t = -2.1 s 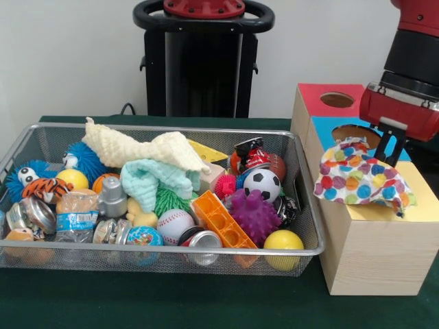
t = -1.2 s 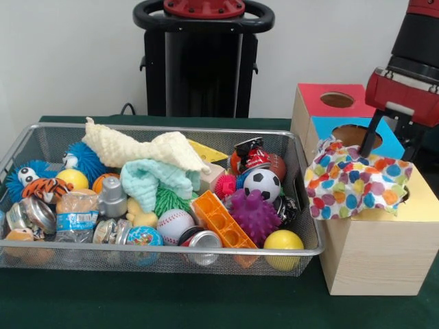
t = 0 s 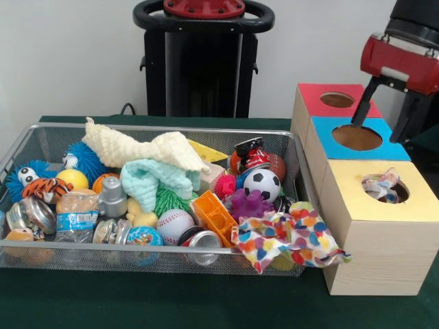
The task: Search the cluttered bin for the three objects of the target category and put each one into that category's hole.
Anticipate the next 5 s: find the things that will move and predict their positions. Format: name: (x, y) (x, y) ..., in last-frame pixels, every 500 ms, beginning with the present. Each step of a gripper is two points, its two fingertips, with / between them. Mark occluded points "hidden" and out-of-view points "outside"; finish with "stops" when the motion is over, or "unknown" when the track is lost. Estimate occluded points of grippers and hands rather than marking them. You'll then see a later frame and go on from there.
gripper: (386, 136)/(357, 123) (365, 106)/(333, 93) (268, 68)/(238, 55) (265, 78)/(236, 67) (319, 137)/(286, 127) (314, 174)/(280, 164) (333, 186)/(297, 176) (342, 193)/(305, 184) (329, 213)/(293, 202) (289, 222)/(256, 209) (276, 223)/(244, 210)

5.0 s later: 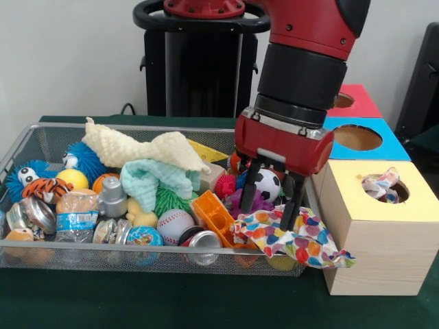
polka-dot cloth: (293, 236) (293, 236) (292, 235) (291, 234) (290, 231) (291, 228) (289, 226) (284, 193) (280, 147) (302, 116) (326, 122)
gripper: (276, 223)/(244, 210) (277, 227)/(247, 214) (274, 235)/(247, 221) (268, 245)/(243, 230) (279, 241)/(256, 227) (278, 224)/(278, 224) (268, 220)/(268, 220) (251, 188)/(251, 188) (255, 122)/(255, 122) (278, 86)/(278, 86) (303, 90)/(303, 90)

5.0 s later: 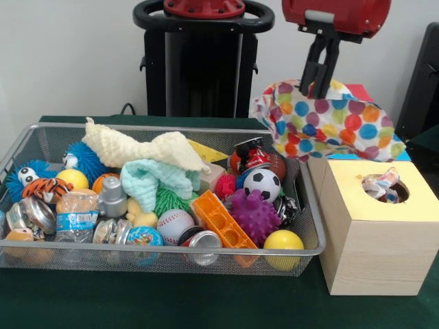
polka-dot cloth: (326, 122) (362, 139) (380, 154) (380, 174) (376, 185) (373, 186) (372, 181) (378, 184) (389, 189) stops
gripper: (308, 92)/(308, 92) (345, 111)/(345, 111) (370, 129)/(370, 129) (372, 156)/(372, 156) (367, 174)/(367, 174) (359, 177)/(359, 177) (354, 177)/(354, 177) (361, 177)/(361, 177) (383, 195)/(383, 195) (386, 215)/(386, 215) (383, 217)/(383, 217)

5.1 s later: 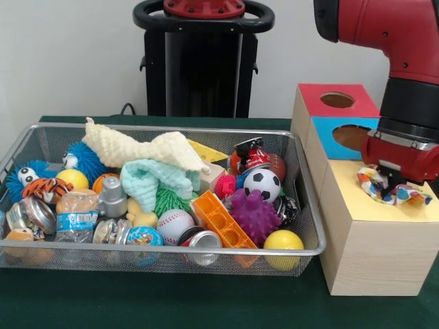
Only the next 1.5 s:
gripper: (382, 217)/(382, 217) (369, 206)/(369, 206) (376, 196)/(368, 192) (377, 193)/(367, 189)

